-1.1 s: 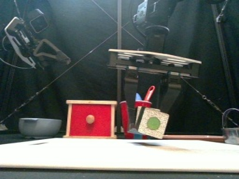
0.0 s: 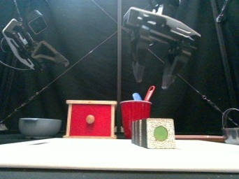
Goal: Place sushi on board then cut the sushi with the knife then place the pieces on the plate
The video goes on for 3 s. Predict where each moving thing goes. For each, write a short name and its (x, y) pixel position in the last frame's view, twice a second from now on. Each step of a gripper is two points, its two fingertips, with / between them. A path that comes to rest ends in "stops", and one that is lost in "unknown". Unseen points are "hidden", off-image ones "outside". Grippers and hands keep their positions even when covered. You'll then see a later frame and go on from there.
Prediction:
left gripper: (66, 67)/(69, 63) (67, 70)/(70, 67) (68, 74)/(70, 71) (67, 78)/(69, 75) (65, 81)/(67, 77) stops
right gripper: (139, 82)/(165, 89) (153, 78)/(167, 84) (157, 79)/(160, 84) (154, 88)/(151, 89) (152, 97)/(149, 96) (150, 100)/(147, 99) (150, 101)/(147, 100)

